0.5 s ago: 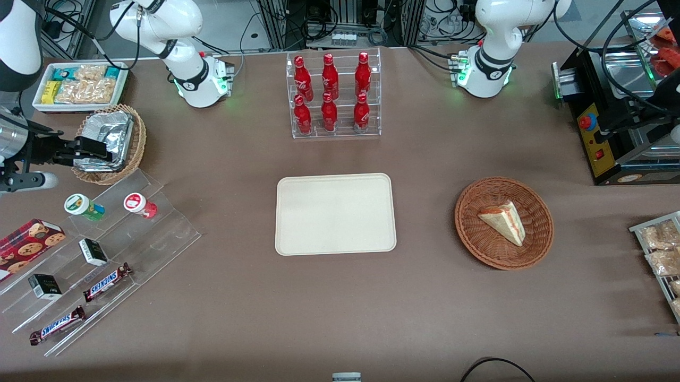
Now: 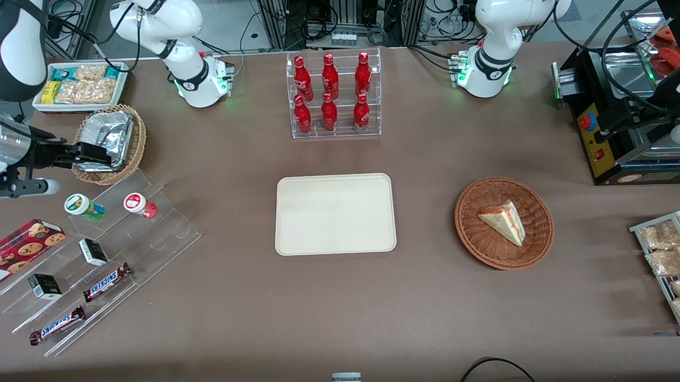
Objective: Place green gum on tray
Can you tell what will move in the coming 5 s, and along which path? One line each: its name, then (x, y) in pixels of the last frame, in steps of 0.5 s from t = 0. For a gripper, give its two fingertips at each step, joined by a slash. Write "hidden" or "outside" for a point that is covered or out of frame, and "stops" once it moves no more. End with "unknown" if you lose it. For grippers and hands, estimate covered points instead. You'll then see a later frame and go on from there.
green gum bottle with white lid: (84, 207) (84, 207) (84, 207) (84, 207) (84, 207) (84, 207) (101, 206) (157, 207) hidden hidden hidden
gripper: (73, 165)/(109, 161) (70, 183)/(104, 174) (52, 205)/(81, 183) (51, 217)/(79, 193) (64, 216)/(89, 193) (76, 211)/(91, 197) (73, 209)/(90, 194) (144, 210)/(163, 199) (231, 206)/(249, 199) (297, 206)/(315, 203) (323, 205)/(341, 204)

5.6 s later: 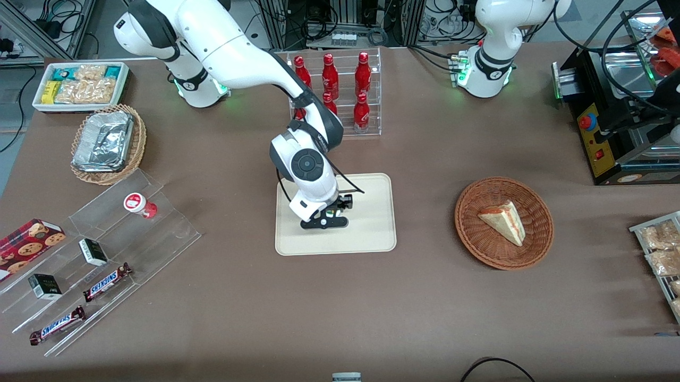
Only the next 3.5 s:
gripper: (324, 211)/(342, 210) (324, 213)/(342, 212) (319, 213)/(346, 211) (319, 214)/(346, 211) (310, 204)/(338, 200) (283, 183)/(315, 176) (239, 191)/(272, 182) (160, 207)/(194, 200)

